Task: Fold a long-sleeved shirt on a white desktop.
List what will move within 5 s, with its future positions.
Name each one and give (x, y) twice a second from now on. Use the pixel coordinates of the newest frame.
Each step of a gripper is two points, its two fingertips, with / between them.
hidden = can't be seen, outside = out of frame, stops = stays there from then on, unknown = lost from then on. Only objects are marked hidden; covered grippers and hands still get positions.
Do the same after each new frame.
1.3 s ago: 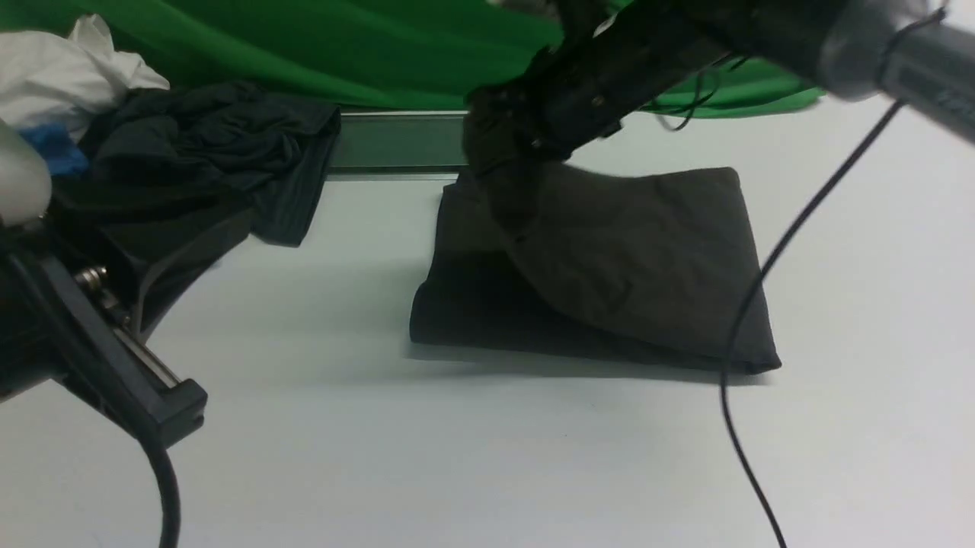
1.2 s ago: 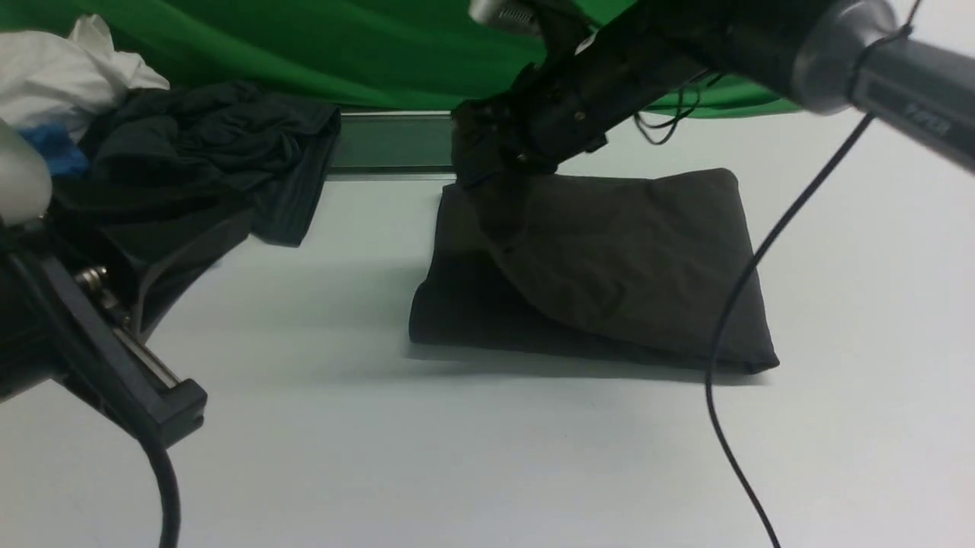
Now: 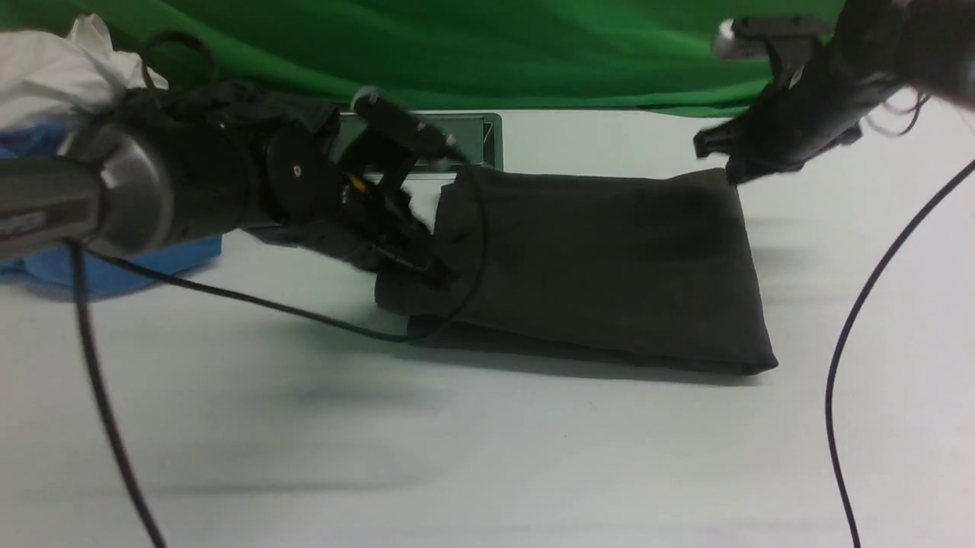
robot's left gripper: (428, 254)/(429, 255) (392, 284)/(393, 286) (200, 116)/(203, 117) (52, 365)/(55, 367) (129, 433)/(132, 435) (132, 437)/(135, 439) (132, 438)/(135, 440) (131, 438)/(134, 440) (129, 437)/(133, 439) (37, 417)/(41, 418) (97, 472)/(100, 473)
robot's right gripper: (731, 177)/(734, 177) (712, 198)/(715, 198) (850, 34)/(854, 33) outside outside outside outside outside outside stops

